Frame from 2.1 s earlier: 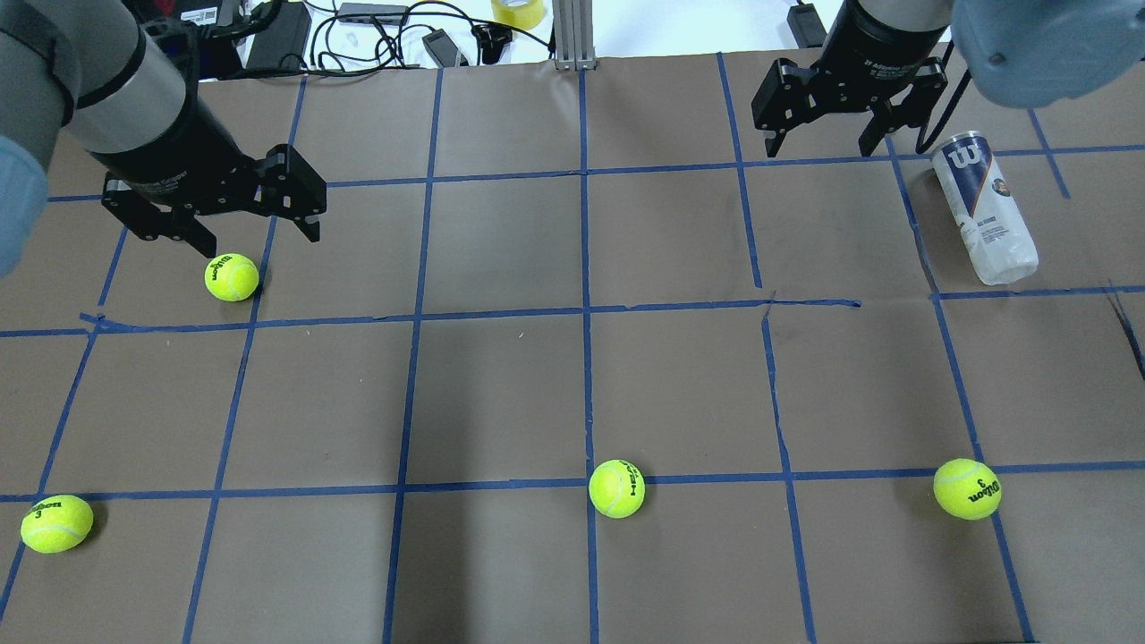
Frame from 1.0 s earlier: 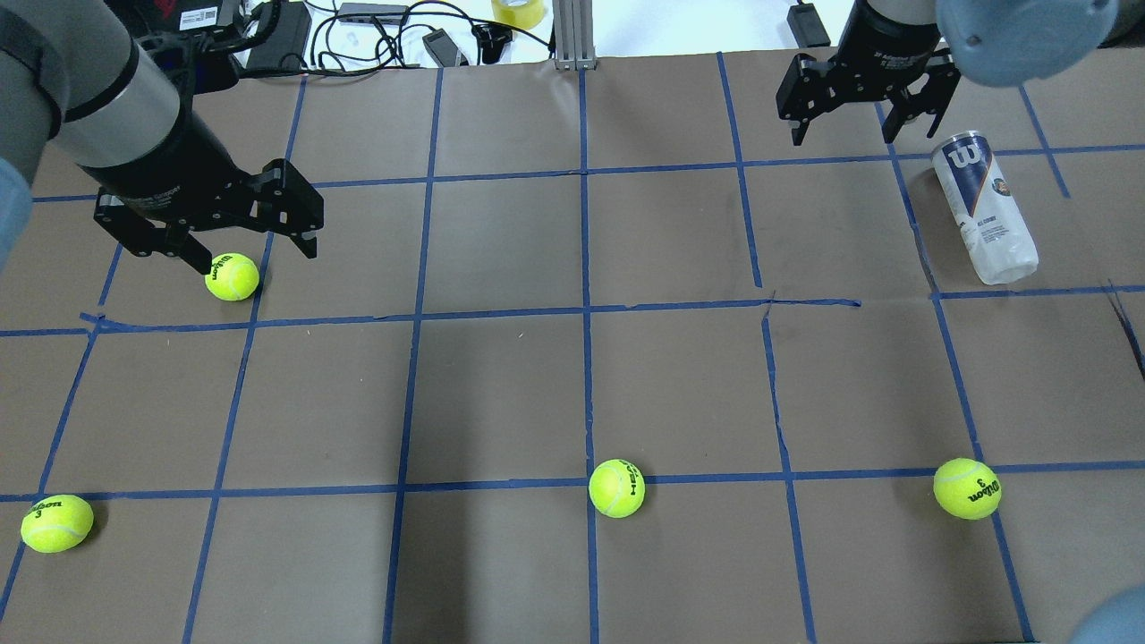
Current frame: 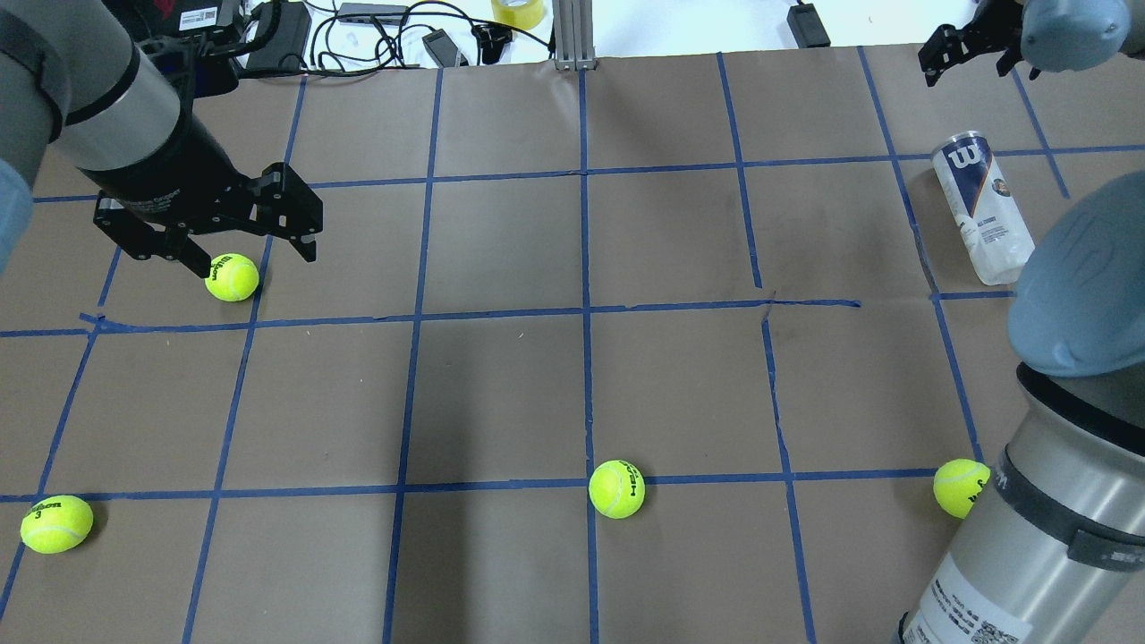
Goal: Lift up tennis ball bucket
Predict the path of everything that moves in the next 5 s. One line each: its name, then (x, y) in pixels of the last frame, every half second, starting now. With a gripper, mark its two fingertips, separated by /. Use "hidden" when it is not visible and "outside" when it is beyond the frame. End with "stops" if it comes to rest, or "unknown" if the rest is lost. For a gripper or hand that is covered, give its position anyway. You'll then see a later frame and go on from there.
white and blue tennis ball can: (984, 207) (984, 207) (984, 207) (982, 209) (980, 211) (980, 211) (942, 200) (850, 187) (733, 207) (609, 238) (582, 246)
robot's left gripper: (212, 269)/(309, 253) (214, 271)/(311, 255) (214, 272)/(310, 256) (213, 272)/(309, 256) (209, 271)/(305, 255) (208, 270)/(305, 254) (205, 265)/(302, 251) (160, 255)/(260, 235) (65, 242)/(167, 222) (25, 246)/(127, 229) (21, 252)/(122, 236)
robot's right gripper: (934, 76)/(1001, 67) (936, 118)/(995, 105) (928, 141)/(984, 128) (931, 152)/(985, 139) (929, 153)/(981, 143) (930, 156)/(978, 150) (913, 131)/(960, 123) (782, 130)/(824, 109) (632, 177)/(658, 137) (510, 251)/(516, 203) (499, 271)/(496, 224)

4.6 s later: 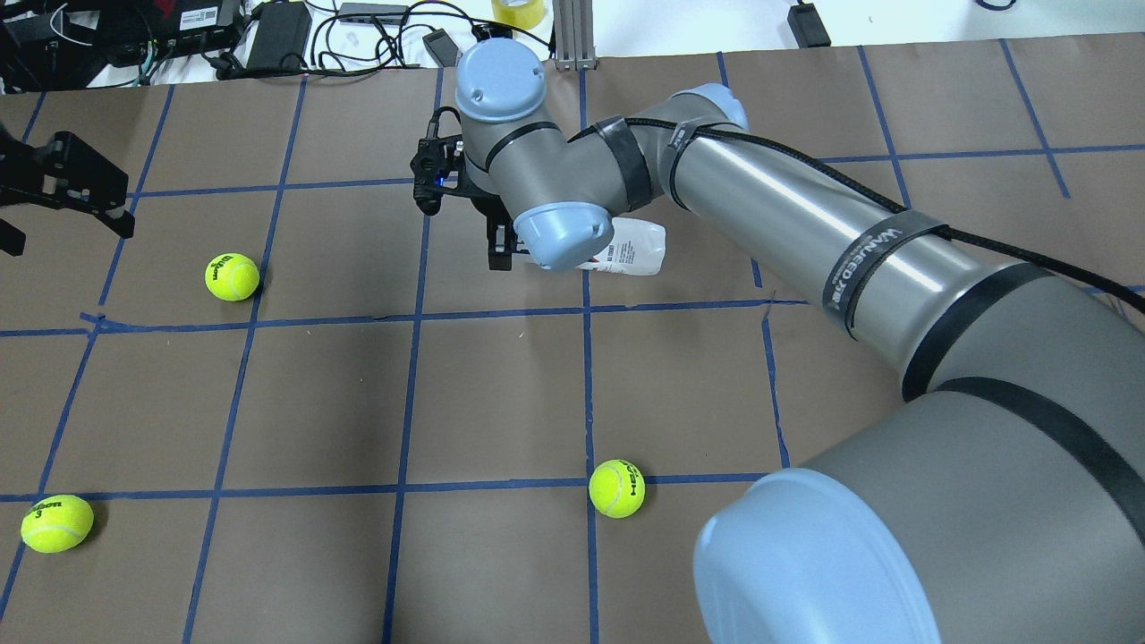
white and blue tennis ball can: (587, 243) (581, 246) (575, 249) (572, 260) (572, 278) (572, 287) (572, 276) (572, 271) (572, 274) (565, 258) (534, 208)
robot's left gripper: (24, 247)/(126, 230) (18, 253)/(118, 237) (4, 261)/(102, 244) (99, 237)/(176, 211) (230, 214)/(286, 178) (357, 225)/(405, 189) (430, 244)/(474, 212) (476, 261)/(518, 233) (498, 285)/(541, 255) (513, 268)/(535, 248) (500, 160)/(505, 155)
robot's right gripper: (503, 258)/(506, 210) (500, 272)/(497, 225) (523, 238)/(524, 179) (623, 166)/(636, 104) (775, 133)/(815, 80) (782, 126)/(858, 94) (724, 130)/(813, 108) (739, 149)/(826, 126) (753, 136)/(841, 116) (762, 142)/(849, 122) (762, 151)/(847, 129)

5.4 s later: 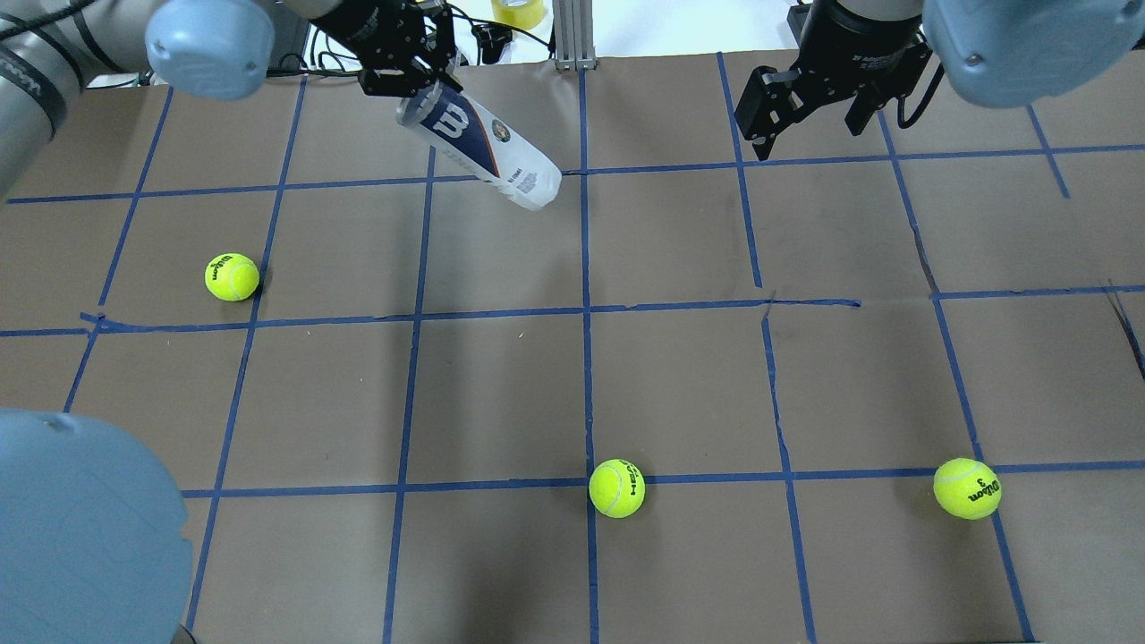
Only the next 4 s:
white and blue tennis ball can: (480, 145) (470, 151) (460, 156) (454, 162) (452, 169) (450, 175) stops
robot's left gripper: (428, 78)/(431, 76) (421, 93)/(425, 93) (462, 113)/(465, 113) (477, 134)/(480, 134) (481, 142)/(501, 144) (449, 117)/(520, 123) (360, 86)/(442, 86) (239, 115)/(324, 107) (197, 168)/(288, 161)

